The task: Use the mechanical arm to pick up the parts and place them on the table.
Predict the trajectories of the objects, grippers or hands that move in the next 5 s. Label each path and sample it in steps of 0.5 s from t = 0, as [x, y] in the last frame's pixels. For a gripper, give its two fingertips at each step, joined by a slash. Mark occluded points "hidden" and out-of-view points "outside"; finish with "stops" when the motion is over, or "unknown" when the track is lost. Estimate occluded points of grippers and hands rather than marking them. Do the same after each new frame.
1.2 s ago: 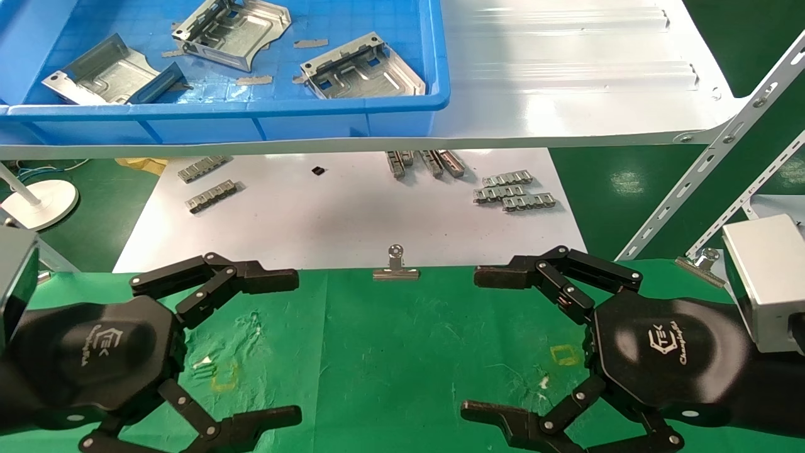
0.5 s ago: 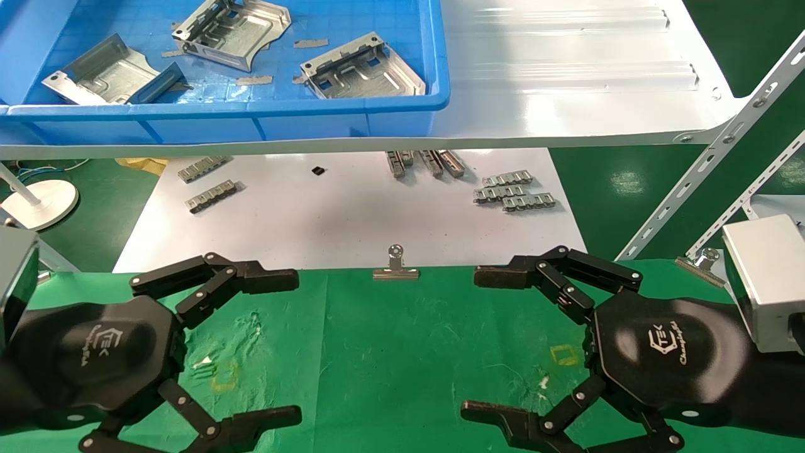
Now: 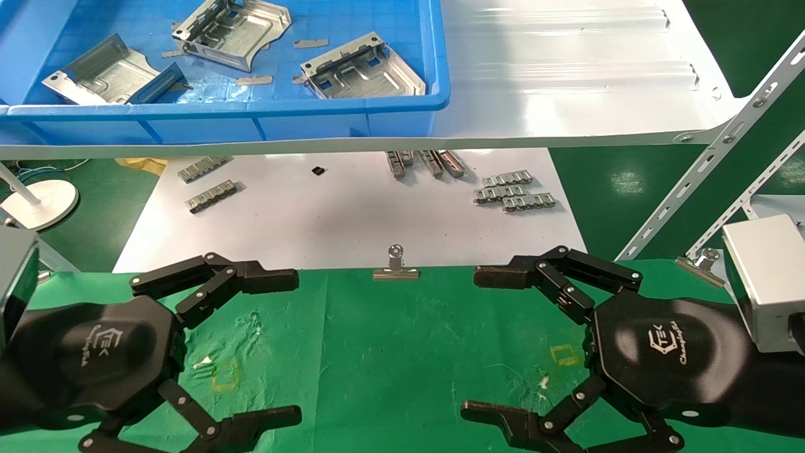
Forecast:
robot's left gripper: [294, 396]/[292, 288] [294, 396]/[292, 288] [294, 396]/[292, 288] [294, 396]/[292, 288] [294, 396]/[292, 288] [290, 347]/[282, 243] [270, 58]/outside outside [228, 9]/outside [220, 9]/outside outside
robot's right gripper: [470, 414]/[474, 278] [469, 414]/[474, 278] [463, 403]/[468, 284] [451, 375]/[455, 303] [446, 347]/[448, 326] [446, 340]/[447, 333] [446, 340]/[447, 333] [446, 340]/[447, 333] [447, 352]/[448, 322] [453, 382]/[458, 298] [466, 408]/[470, 281]

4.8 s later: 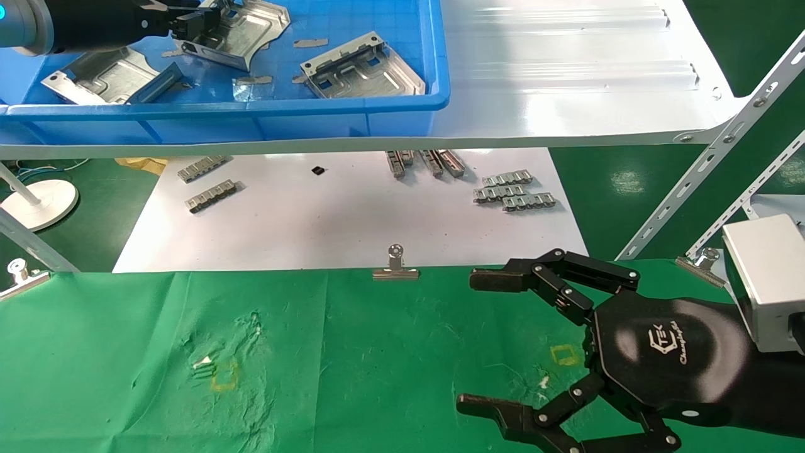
silver sheet-metal bracket: [233, 31] [240, 1] [250, 123] [222, 304] [199, 396] [213, 375] stops
robot's left gripper: [213, 5]/outside outside [270, 52]/[267, 40] [238, 280]/[239, 269] [214, 346]/[216, 337] [222, 337]/[223, 325] [235, 349]/[236, 317] [233, 362]/[233, 304] [252, 364]/[250, 292] [273, 365]/[269, 285] [288, 372]/[283, 283]
robot's right gripper: [461, 400]/[466, 286] [469, 413]/[474, 278] stops

